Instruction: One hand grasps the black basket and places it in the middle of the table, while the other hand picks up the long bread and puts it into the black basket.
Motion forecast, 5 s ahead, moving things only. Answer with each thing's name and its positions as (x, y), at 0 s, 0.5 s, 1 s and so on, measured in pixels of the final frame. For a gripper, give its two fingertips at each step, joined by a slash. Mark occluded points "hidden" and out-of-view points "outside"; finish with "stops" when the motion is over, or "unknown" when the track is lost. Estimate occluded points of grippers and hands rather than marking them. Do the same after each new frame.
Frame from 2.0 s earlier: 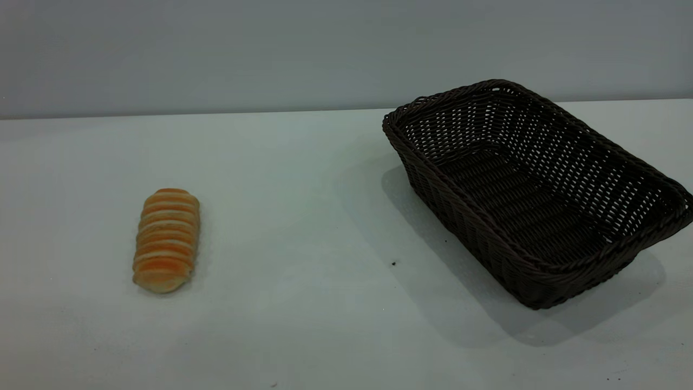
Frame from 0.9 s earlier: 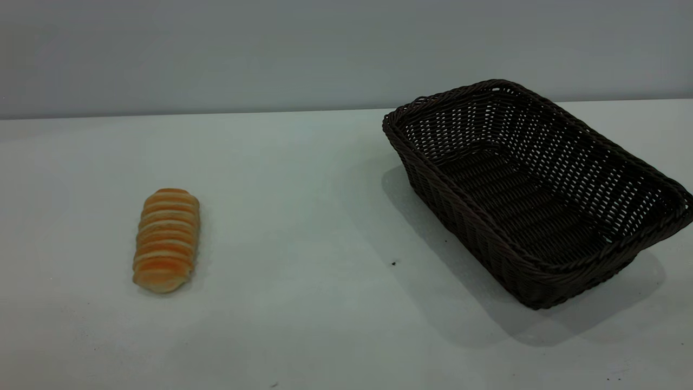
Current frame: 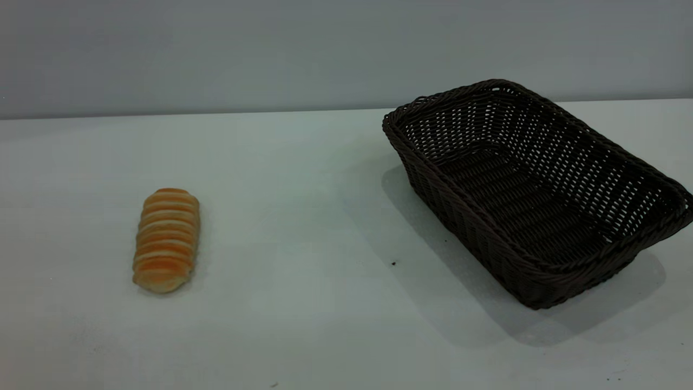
black wicker basket: (536, 194) (536, 194) (536, 194) (536, 194) (483, 189) (413, 182) (396, 186) (394, 206) stops
long ridged bread: (167, 239) (167, 239) (167, 239) (167, 239) (167, 239) (167, 239) (167, 239) (167, 239) (167, 240) (163, 232) (151, 146)
robot's left gripper: outside outside outside outside outside outside outside (23, 162)/(80, 158) (137, 213)/(181, 212) (158, 245)/(179, 245) (133, 129)/(141, 130)
robot's right gripper: outside (620, 190)/(684, 234) (588, 254)/(638, 300) (591, 233)/(634, 274) (600, 252)/(606, 258) (511, 185)/(517, 189) (499, 180)/(505, 182) (489, 170)/(516, 179) (576, 18)/(609, 33) outside outside

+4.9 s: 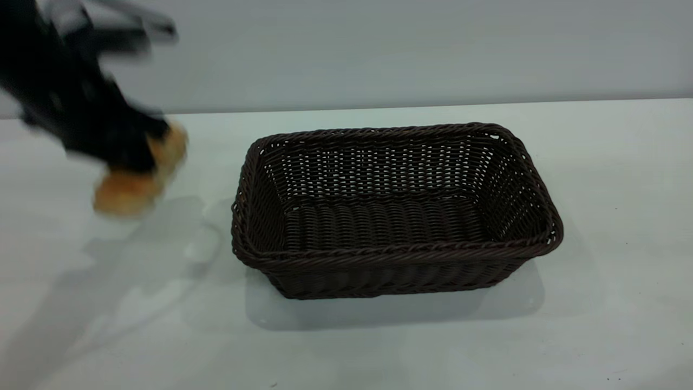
long ridged bread: (141, 169) (224, 85) (348, 208) (318, 215) stops
robot's left gripper: (140, 170)/(148, 171) (239, 66)/(247, 69) (340, 179)/(372, 199) (316, 70)/(359, 94) outside outside outside outside outside outside outside

